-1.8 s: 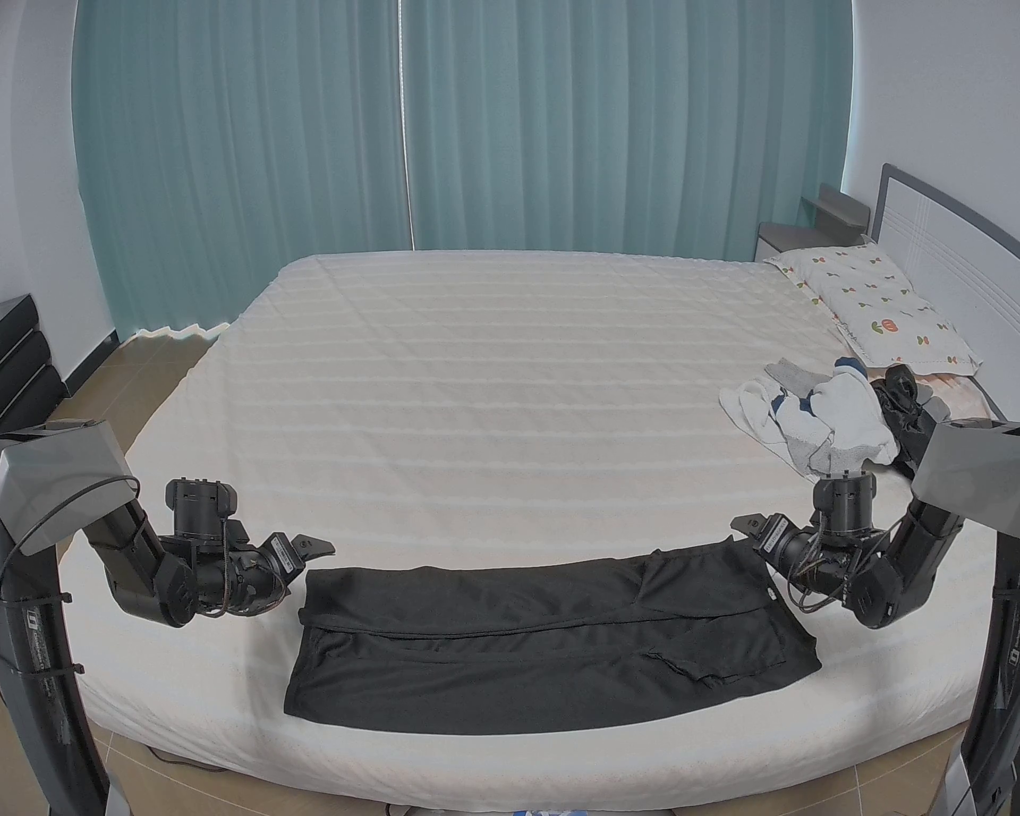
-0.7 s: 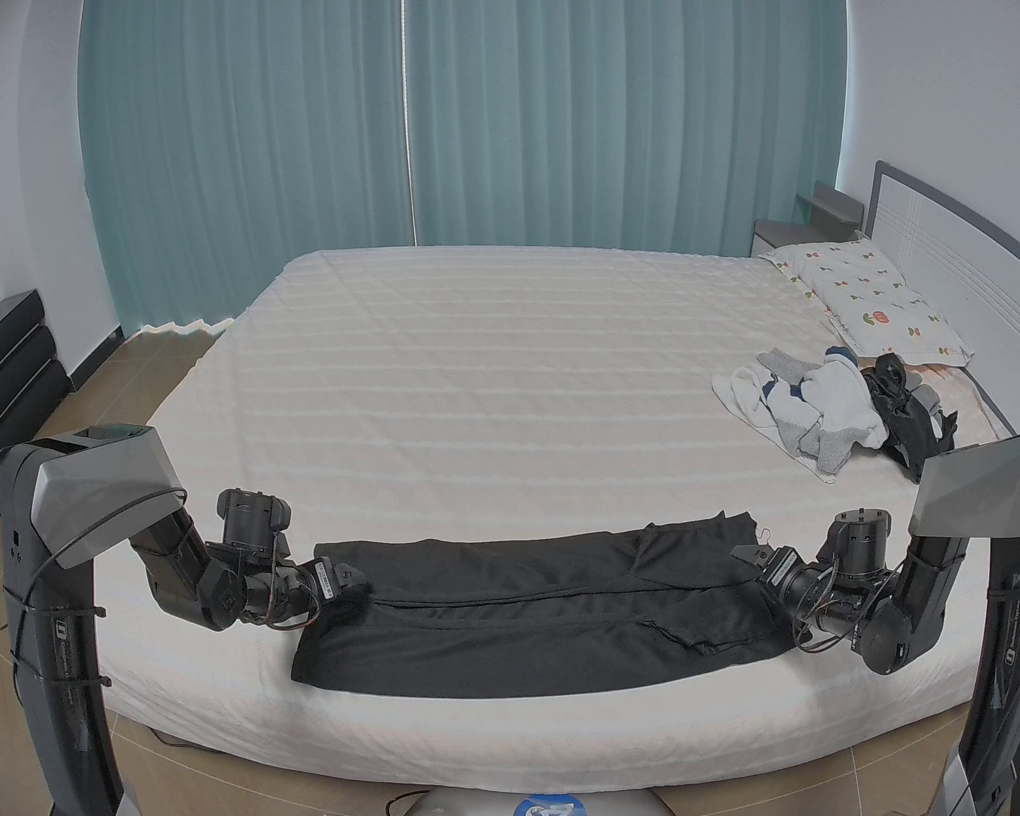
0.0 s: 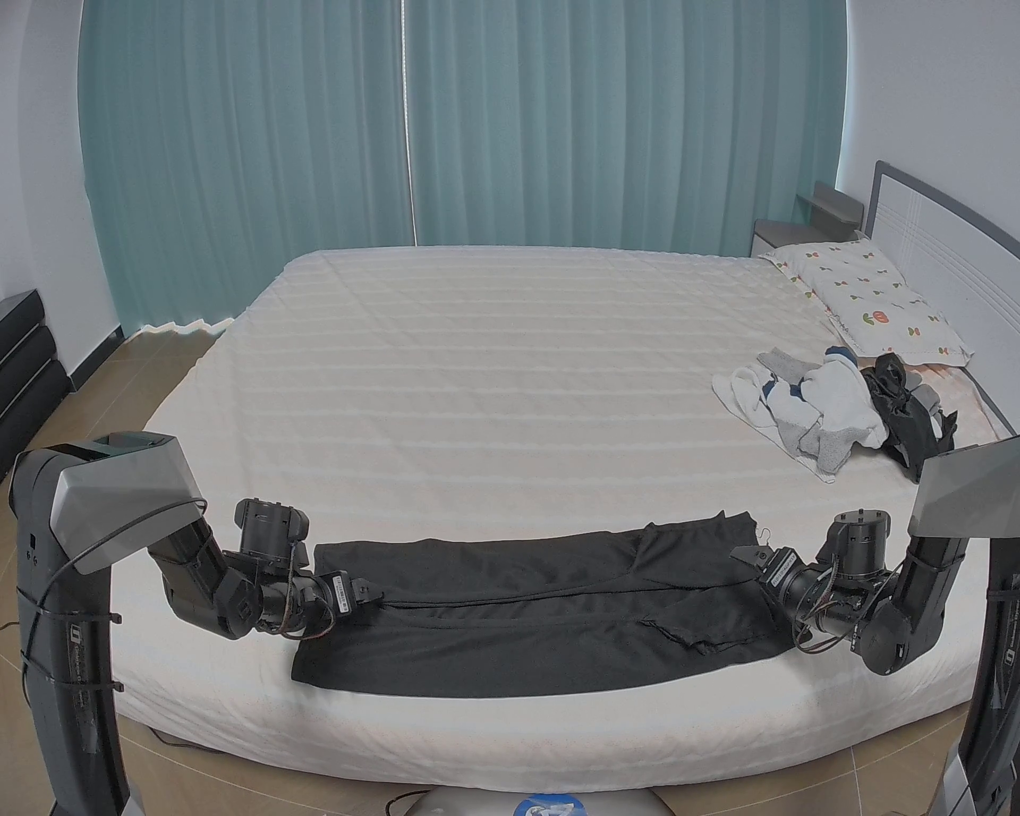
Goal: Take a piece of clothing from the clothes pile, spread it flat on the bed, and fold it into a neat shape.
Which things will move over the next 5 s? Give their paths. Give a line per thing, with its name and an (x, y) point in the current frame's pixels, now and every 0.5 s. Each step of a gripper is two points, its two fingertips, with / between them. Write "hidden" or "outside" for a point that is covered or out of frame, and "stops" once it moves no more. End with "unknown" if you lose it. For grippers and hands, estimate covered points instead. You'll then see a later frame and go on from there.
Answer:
black trousers: (548, 612) (548, 612) (547, 612) (547, 601) (547, 586) (540, 582) (520, 582) (492, 582) (445, 583) (397, 585) (399, 589)
robot's left gripper: (320, 607)/(380, 592) (345, 601)/(349, 600) (334, 596)/(339, 594) (333, 593)/(338, 592) (337, 566)/(341, 564) (348, 559)/(352, 557) (371, 547)/(376, 545) (414, 521)/(420, 518) (461, 518)/(466, 516) (478, 528)/(493, 519) (436, 539)/(498, 494)

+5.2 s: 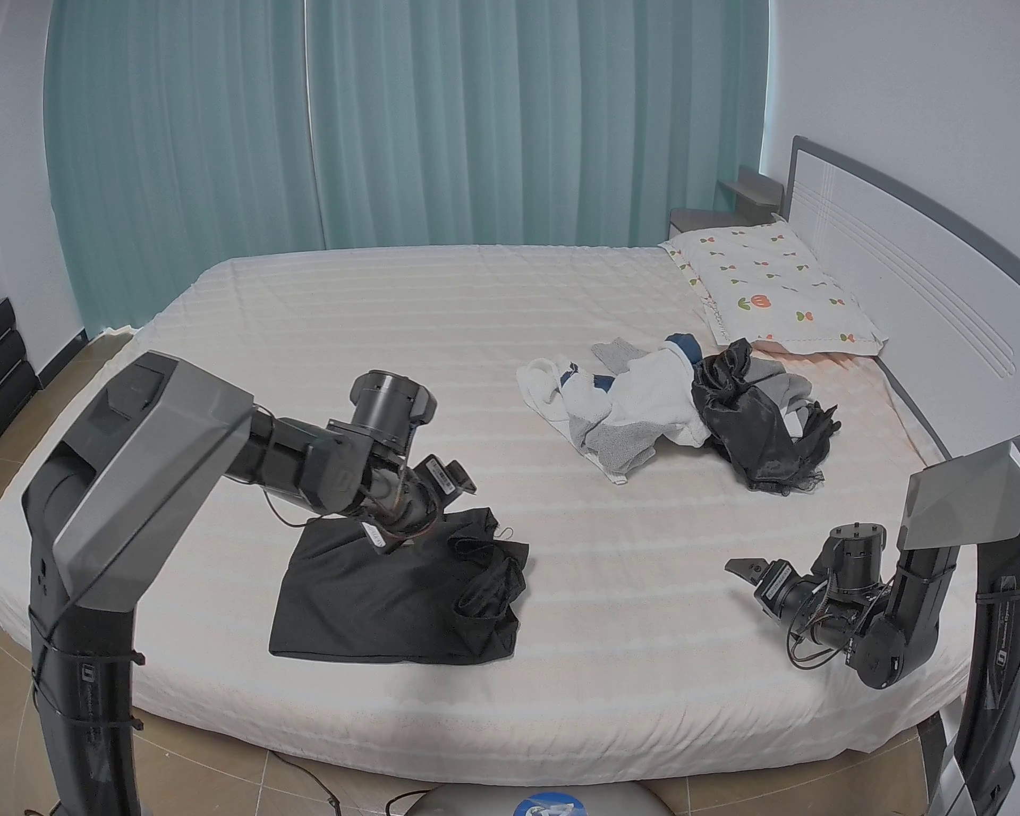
black trousers: (400, 591) (435, 593) (470, 595) (517, 597) (583, 598) (588, 602) stops
robot's left gripper: (409, 538)/(468, 489) (355, 552)/(401, 494) (328, 557)/(362, 492) (317, 561)/(348, 496) (313, 567)/(343, 502) (313, 573)/(345, 509) (312, 579)/(346, 517) stops
robot's right gripper: (731, 561)/(767, 603) (730, 564)/(766, 606) (725, 560)/(761, 601) (734, 544)/(769, 587) (683, 537)/(725, 576) (632, 526)/(683, 561) (616, 531)/(669, 565) (640, 510)/(690, 545) (686, 513)/(734, 548) (682, 509)/(730, 535) (703, 508)/(706, 510)

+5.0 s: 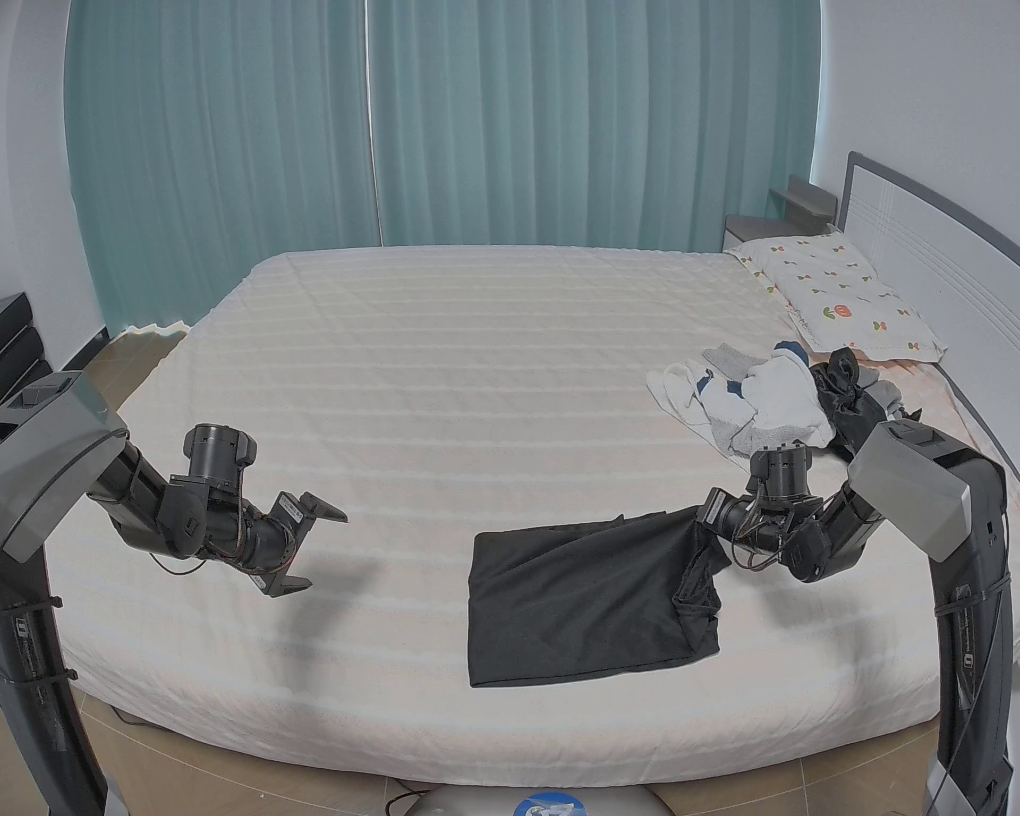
robot's right gripper: (703, 508)/(706, 510) (699, 507)/(712, 515) (691, 523)/(740, 548) (670, 582)/(729, 591) (714, 606)/(718, 606) (700, 592)/(761, 600) (686, 592)/(748, 597) (722, 617)/(782, 622) (728, 607)/(783, 619) (717, 619)/(736, 626) (724, 627)/(737, 632)

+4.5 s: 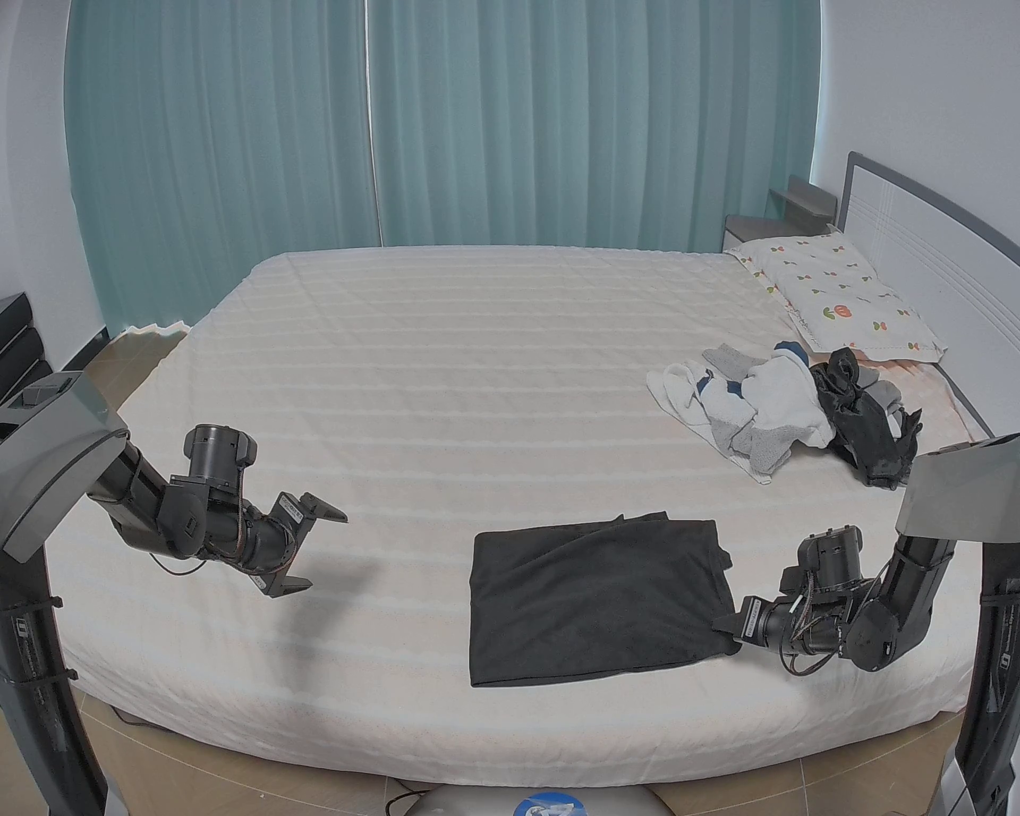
black trousers: (599, 601) (602, 613) (605, 625) (607, 632) (607, 632) (607, 630) (607, 628) (606, 609) (598, 607) (534, 610) (524, 620)
robot's left gripper: (312, 581)/(346, 519) (312, 580)/(346, 518) (312, 581)/(346, 519) (312, 581)/(346, 519) (312, 581)/(347, 519) (312, 581)/(347, 519) (313, 581)/(348, 520) (317, 587)/(354, 527) (345, 605)/(389, 547) (364, 606)/(415, 555) (361, 594)/(420, 576)
robot's right gripper: (717, 619)/(736, 626) (724, 627)/(737, 632) (704, 555)/(750, 581) (688, 539)/(724, 560) (712, 537)/(714, 539) (706, 530)/(731, 555) (719, 518)/(746, 568) (719, 530)/(745, 580) stops

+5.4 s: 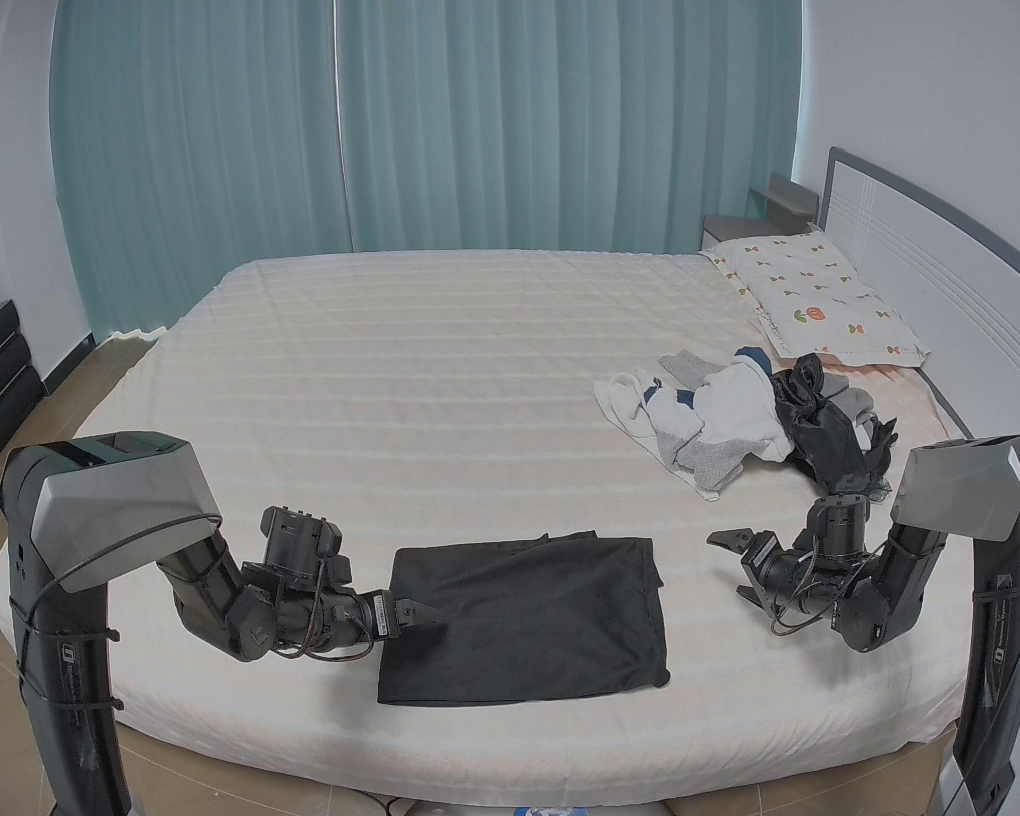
black trousers: (524, 620) (524, 620) (524, 620) (525, 619) (528, 619) (536, 621) (522, 627) (509, 631) (501, 637) stops
robot's left gripper: (375, 627)/(437, 615) (383, 632)/(447, 622) (397, 628)/(449, 619) (421, 620)/(425, 619) (420, 614)/(425, 612) (409, 617)/(414, 615) (389, 614)/(393, 612) (371, 616)/(375, 614) (370, 622)/(375, 620) (346, 618)/(401, 586) (361, 581)/(416, 549)
robot's right gripper: (713, 534)/(740, 584) (712, 535)/(740, 584) (711, 535)/(739, 584) (711, 536)/(739, 584) (712, 536)/(739, 585) (712, 535)/(739, 584) (712, 536)/(739, 585) (712, 537)/(739, 585) (710, 537)/(738, 586) (707, 541)/(737, 588) (688, 560)/(723, 601)

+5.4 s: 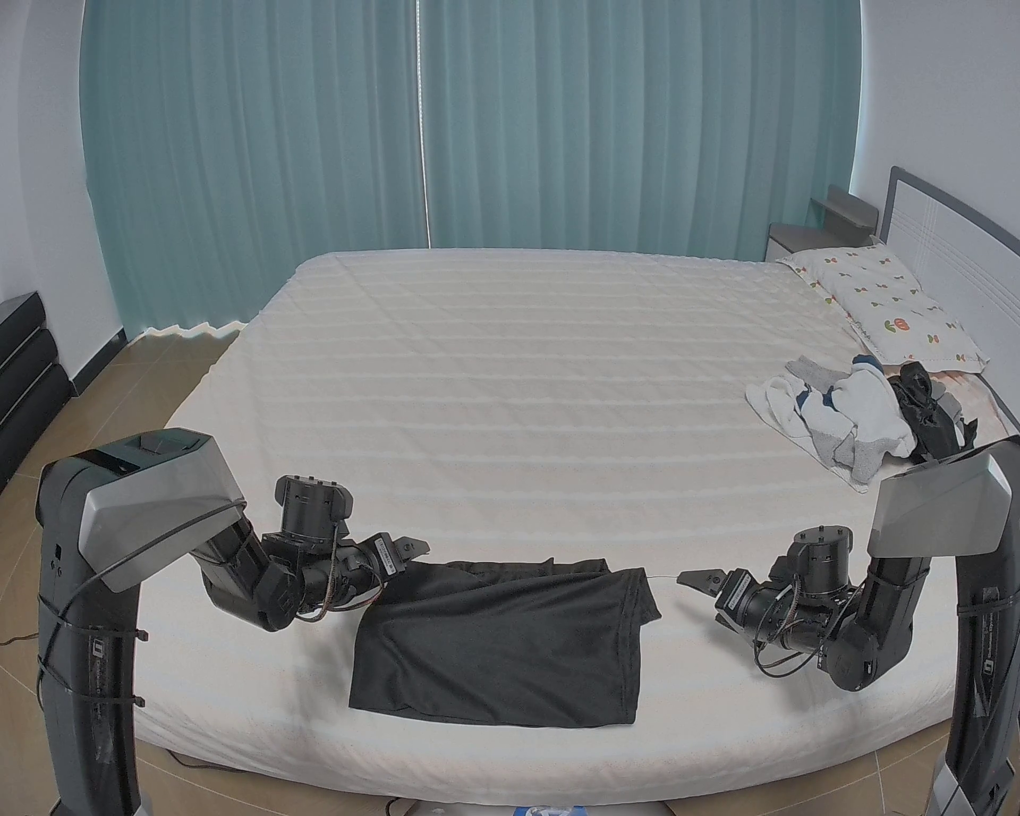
robot's left gripper: (371, 575)/(426, 547) (398, 561)/(401, 560) (381, 549)/(384, 547) (376, 548)/(379, 546) (375, 550)/(378, 548) (353, 570)/(404, 536) (351, 571)/(397, 531) stops
robot's right gripper: (683, 573)/(719, 612) (671, 588)/(712, 618) (625, 658)/(674, 667) (606, 685)/(642, 687) (631, 695)/(634, 694) (611, 683)/(661, 681) (611, 599)/(661, 610) (608, 556)/(655, 572) (629, 567)/(631, 567) (639, 544)/(642, 546) (642, 553)/(644, 554)

